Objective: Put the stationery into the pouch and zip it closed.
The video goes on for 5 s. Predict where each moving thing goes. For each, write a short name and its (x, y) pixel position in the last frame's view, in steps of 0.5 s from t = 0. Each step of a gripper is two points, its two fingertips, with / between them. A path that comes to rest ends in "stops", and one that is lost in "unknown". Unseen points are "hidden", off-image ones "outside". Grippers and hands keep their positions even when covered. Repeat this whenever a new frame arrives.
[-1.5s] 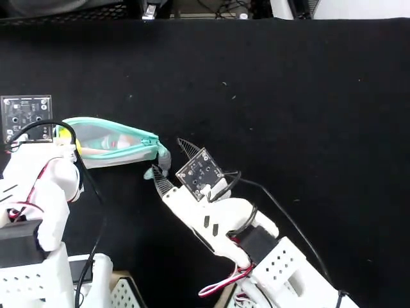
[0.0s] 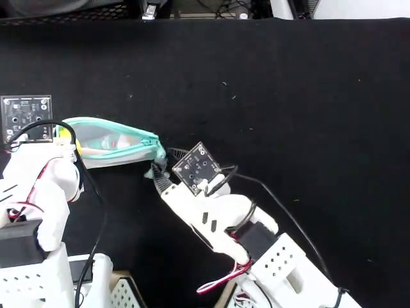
teal mesh zipper pouch: (106, 142) (106, 142) (106, 142) (106, 142) (106, 143) (106, 143) (106, 144) (106, 142) (111, 140) (129, 141) (156, 142)
left gripper: (58, 128)/(63, 128) (58, 128)/(63, 128) (58, 128)/(63, 128) (58, 128)/(63, 128) (58, 129)/(63, 128) (58, 129)/(63, 129) (58, 129)/(63, 129) (59, 127)/(64, 126) (54, 116)/(73, 113) (43, 111)/(74, 106) (48, 127)/(61, 125)
right gripper: (152, 163)/(167, 148) (151, 162)/(166, 147) (150, 161)/(165, 146) (150, 163)/(165, 148) (150, 165)/(167, 149) (150, 164)/(166, 147) (152, 160)/(164, 150) (165, 143)/(172, 137) (176, 132)/(182, 125) (174, 123)/(180, 116) (168, 103)/(174, 97)

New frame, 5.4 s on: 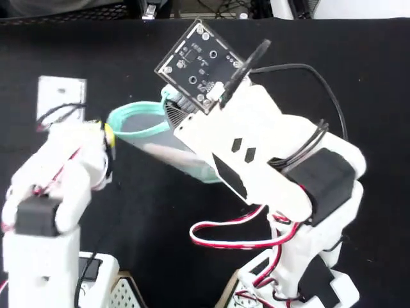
teal mesh zipper pouch: (168, 142) (172, 161) (166, 161) (167, 160) (171, 160) (172, 159) (169, 159) (165, 158) (161, 157) stops
left gripper: (97, 122)/(106, 124) (71, 116)/(87, 114) (75, 128)/(99, 126) (107, 136)/(147, 143) (116, 139)/(156, 148) (117, 140)/(156, 149) (117, 140)/(156, 149) (117, 140)/(156, 149) (117, 140)/(156, 150) (117, 140)/(157, 151) (115, 139)/(154, 154)
right gripper: (165, 101)/(172, 94) (156, 99)/(162, 92) (148, 82)/(157, 73) (150, 75)/(172, 56) (163, 97)/(189, 74) (174, 137)/(198, 113) (174, 154)/(196, 129) (172, 155)/(194, 126) (169, 156)/(192, 124) (168, 154)/(190, 113) (162, 152)/(181, 119)

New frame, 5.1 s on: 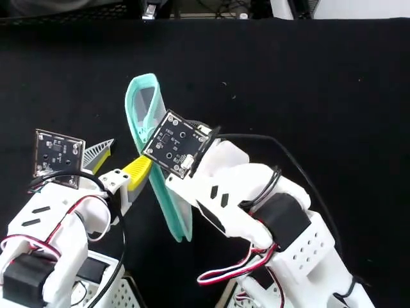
teal mesh zipper pouch: (161, 157) (161, 159) (161, 162) (160, 162) (158, 160) (160, 161) (161, 160) (152, 158) (145, 160) stops
left gripper: (115, 139)/(153, 155) (118, 144)/(156, 159) (121, 148)/(159, 164) (125, 154)/(164, 170) (131, 162)/(174, 180) (127, 151)/(168, 166) (123, 137)/(160, 155) (127, 142)/(134, 144) (127, 150)/(133, 154) (126, 151)/(132, 155) (123, 162)/(130, 166)
right gripper: (161, 152)/(179, 121) (162, 148)/(178, 124) (164, 144)/(176, 127) (163, 139)/(173, 128) (160, 132)/(167, 124) (165, 139)/(172, 130) (168, 139)/(174, 130) (171, 130)/(178, 122) (185, 122)/(192, 115) (199, 106)/(206, 100) (222, 92)/(229, 87)

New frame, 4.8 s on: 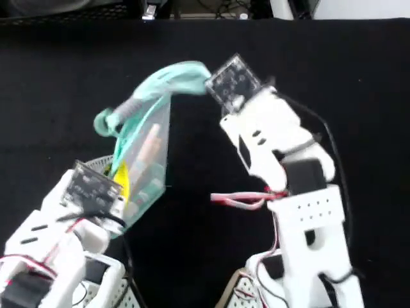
teal mesh zipper pouch: (140, 162) (152, 166) (161, 177) (160, 180) (160, 180) (161, 181) (163, 183) (161, 181) (161, 181) (161, 187) (162, 194)
left gripper: (117, 156)/(123, 160) (134, 170)/(141, 176) (151, 188)/(154, 194) (150, 192)/(153, 198) (150, 192)/(153, 198) (150, 192)/(153, 199) (152, 194)/(154, 200) (152, 192)/(155, 198) (152, 191)/(155, 198) (155, 194)/(157, 201) (157, 197)/(160, 204)
right gripper: (214, 90)/(221, 85) (233, 95)/(241, 90) (249, 104)/(279, 89) (222, 96)/(256, 81) (186, 126)/(219, 108) (158, 159)/(185, 139) (168, 161)/(193, 143) (173, 157)/(200, 139) (165, 163)/(191, 144) (160, 173)/(179, 158) (165, 177)/(175, 169)

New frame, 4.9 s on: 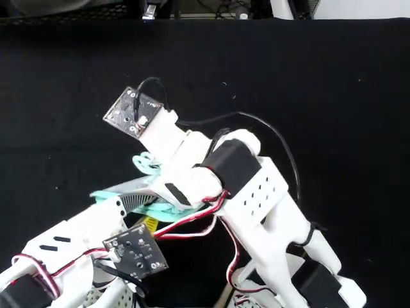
teal mesh zipper pouch: (161, 195) (163, 189) (164, 171) (162, 150) (157, 145) (157, 144) stops
left gripper: (158, 197)/(160, 205) (156, 195)/(159, 202) (150, 180)/(154, 187) (140, 157)/(146, 164) (135, 151)/(141, 156) stops
right gripper: (163, 180)/(172, 171) (176, 167)/(186, 160) (203, 158)/(212, 152) (229, 165)/(242, 154) (222, 183)/(250, 153) (209, 177)/(240, 143) (169, 160)/(200, 122) (154, 153)/(185, 117) (152, 142)/(179, 112) (170, 127)/(186, 108) (182, 113)/(191, 101)

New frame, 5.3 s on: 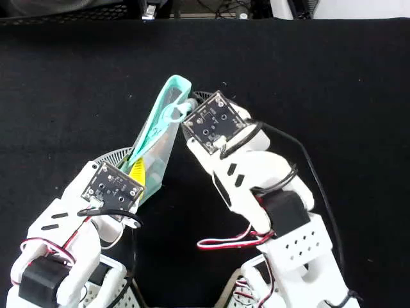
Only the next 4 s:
teal mesh zipper pouch: (154, 142) (153, 140) (161, 139) (163, 139) (160, 139) (154, 138) (97, 130) (100, 143) (120, 161)
left gripper: (135, 148)/(142, 154) (136, 147)/(143, 153) (136, 149)/(143, 153) (137, 148)/(143, 153) (133, 150)/(139, 154) (126, 147)/(132, 151) (79, 136)/(85, 138) (99, 145)/(104, 148) (137, 160)/(143, 164)
right gripper: (183, 105)/(192, 93) (184, 94)/(193, 81) (219, 78)/(227, 72) (235, 72)/(243, 67) (269, 71)/(277, 67) (241, 97)/(259, 86) (238, 130)/(254, 121) (245, 153)/(257, 148) (252, 174)/(260, 171)

